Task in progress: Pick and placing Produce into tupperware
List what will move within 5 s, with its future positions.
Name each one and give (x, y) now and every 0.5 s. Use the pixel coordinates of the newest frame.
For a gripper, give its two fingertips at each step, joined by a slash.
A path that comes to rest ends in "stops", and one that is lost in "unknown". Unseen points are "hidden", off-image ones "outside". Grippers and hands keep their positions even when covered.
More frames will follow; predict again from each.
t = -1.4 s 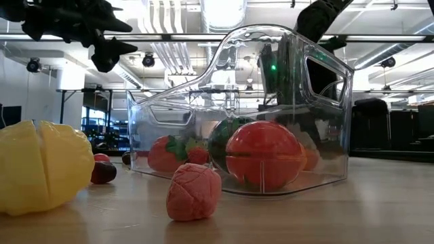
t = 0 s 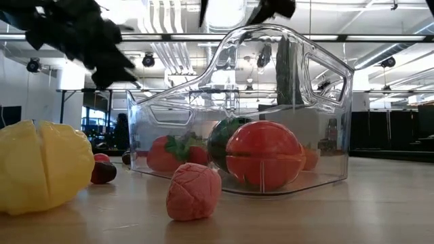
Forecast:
dark purple grape: hidden hidden hidden hidden hidden hidden hidden hidden (159, 20) (192, 120) (198, 154)
robot's left gripper: (137, 84)/(136, 73) (121, 147)/(129, 140) (122, 150)/(130, 145) (123, 158)/(129, 155) (131, 157)/(134, 155) (128, 161)/(132, 160) (140, 144)/(142, 141) (144, 53)/(144, 44) (165, 30)/(162, 18) (181, 55)/(183, 35) (130, 69)/(135, 50)
robot's right gripper: (204, 27)/(238, 43) (218, 23)/(249, 35) (235, 39)/(265, 44) (236, 41)/(265, 46) (235, 41)/(265, 46) (235, 41)/(265, 46) (234, 41)/(264, 46) (239, 32)/(266, 38) outside/(284, 3) outside/(297, 7) (300, 26)/(333, 34)

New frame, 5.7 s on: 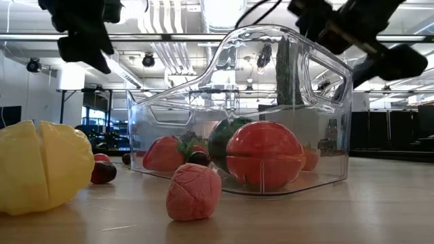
small red strawberry: (309, 159) (309, 159) (309, 159) (309, 159) (310, 159) (314, 156) (311, 144) hidden hidden hidden hidden
robot's left gripper: (109, 72)/(112, 56) (106, 74)/(107, 60) (102, 78)/(102, 65) (97, 83)/(97, 70) (95, 84)/(96, 73) (96, 84)/(97, 73) (98, 83)/(99, 71) (105, 79)/(107, 66) (103, 86)/(106, 73) (114, 95)/(118, 82) (120, 126)/(125, 117)
robot's right gripper: (292, 75)/(330, 101) (318, 117)/(365, 132) (322, 146)/(375, 158) (284, 146)/(329, 157) (288, 157)/(323, 163) (302, 160)/(324, 163) (296, 129)/(314, 131) (224, 14)/(238, 30) (214, 20)/(243, 48) (266, 44)/(299, 55) (272, 8)/(305, 22)

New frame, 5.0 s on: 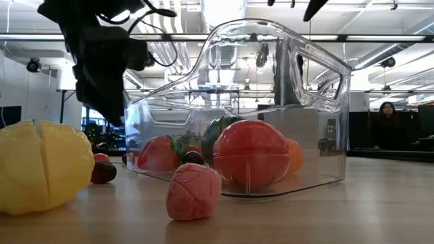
clear plastic bin: (241, 116) (314, 121) stops
dark purple grape: (193, 161) (252, 162) stops
red cherry with stem: (101, 161) (101, 161) (101, 161) (101, 161) (102, 161) (102, 161) (102, 162) (113, 142) (143, 92) (187, 46) (218, 46)
large toy strawberry: (160, 154) (217, 155) stops
robot's left gripper: (120, 126)/(125, 117) (143, 129)/(148, 113) (99, 128)/(104, 119) (96, 150)/(100, 146) (90, 165)/(95, 165) (96, 167)/(101, 165) (107, 166)/(110, 165) (108, 166)/(109, 165) (152, 79)/(153, 75) (197, 28)/(196, 19) (233, 41)/(233, 32)
robot's right gripper: (272, 8)/(305, 22) (286, 9)/(319, 22) (290, 12)/(323, 24) (290, 14)/(323, 25) (290, 14)/(324, 25) (290, 14)/(323, 25) (290, 14)/(323, 26) (291, 15)/(324, 26) (287, 14)/(320, 25) (282, 5)/(315, 19) (283, 1)/(315, 15)

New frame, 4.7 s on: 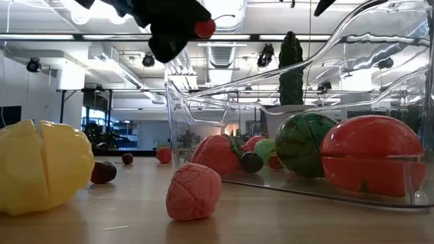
clear plastic bin: (314, 121) (314, 121) (314, 121) (314, 121) (314, 121) (314, 121) (314, 121) (314, 121) (312, 121) (307, 120) (302, 120)
dark purple grape: (252, 162) (252, 162) (253, 162) (253, 162) (253, 162) (253, 162) (253, 162) (253, 162) (250, 162) (243, 163) (238, 163)
small red strawberry: (276, 161) (276, 161) (276, 161) (276, 161) (276, 161) (276, 161) (276, 161) (276, 161) (273, 162) (265, 162) (259, 162)
red cherry with stem: (205, 28) (227, 58) (205, 125) (205, 125) (205, 125) (205, 125) (205, 125) (205, 125) (202, 125) (192, 125) (185, 126)
large toy strawberry: (217, 155) (217, 155) (217, 155) (217, 155) (217, 155) (217, 155) (217, 155) (217, 155) (214, 155) (207, 155) (202, 155)
robot's left gripper: (210, 31)/(209, 22) (232, 63)/(232, 51) (228, 74)/(233, 45) (186, 63)/(184, 37) (118, 89)/(110, 71) (108, 100)/(102, 85) (106, 89)/(101, 70) (102, 89)/(97, 71) (102, 90)/(96, 73) (100, 92)/(94, 74) (95, 97)/(89, 81)
robot's right gripper: (282, 2)/(314, 16) (283, 1)/(315, 15) (283, 1)/(315, 15) (284, 0)/(315, 14) outside/(318, 14) (313, 14)/(341, 28) outside/(282, 18) (300, 72)/(332, 88) (271, 106)/(302, 118) (248, 124)/(281, 135) (260, 136)/(292, 141)

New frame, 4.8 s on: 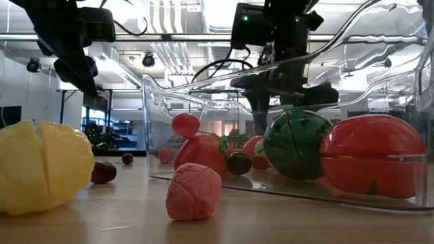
red cherry with stem: (186, 125) (184, 126) (182, 127) (167, 163) (167, 163) (167, 163) (167, 163) stops
light green toy cabbage: (267, 152) (267, 152) (267, 152) (267, 152) (268, 131) (261, 45) (258, 27) (251, 79) (244, 131) (241, 151) (241, 151)
large toy strawberry: (202, 155) (202, 155) (203, 155) (204, 155) (204, 155) (204, 155) (202, 155) (196, 155) (191, 154) stops
robot's left gripper: (95, 96)/(90, 80) (95, 97)/(89, 81) (95, 97)/(89, 81) (95, 97)/(90, 81) (95, 97)/(89, 81) (97, 96)/(91, 80) (99, 94)/(94, 77) (94, 94)/(86, 74) (84, 102)/(68, 81) (78, 137)/(42, 131) (82, 145)/(38, 146)
robot's right gripper: (260, 133)/(293, 139) (260, 149)/(292, 152) (253, 152)/(285, 156) (258, 153)/(281, 156) (256, 131)/(277, 136) (244, 12)/(260, 34) (242, 26)/(265, 54) (219, 19)/(257, 60) (240, 2)/(273, 40) (258, 14)/(291, 43) (255, 15)/(290, 43)

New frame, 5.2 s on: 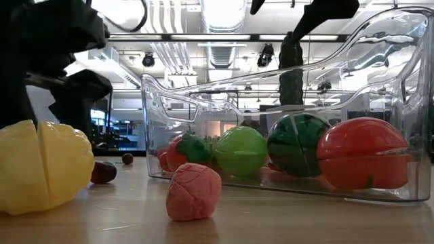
small dark red berry: hidden hidden hidden hidden hidden (128, 8) (170, 65) hidden hidden hidden hidden
robot's left gripper: (85, 146)/(41, 147) (88, 144)/(44, 143) (78, 171)/(23, 178) (79, 170)/(41, 176) (73, 172)/(50, 175) (110, 74)/(98, 71) (176, 18)/(169, 8) (185, 38)/(176, 19) (119, 65)/(112, 47) (86, 80)/(60, 55) (32, 108)/outside
robot's right gripper: (255, 15)/(290, 43) (256, 16)/(290, 44) (256, 16)/(289, 44) (256, 16)/(289, 44) (256, 16)/(289, 44) (256, 16)/(289, 44) (255, 6)/(287, 33) (258, 1)/(290, 29) outside/(332, 23) outside outside

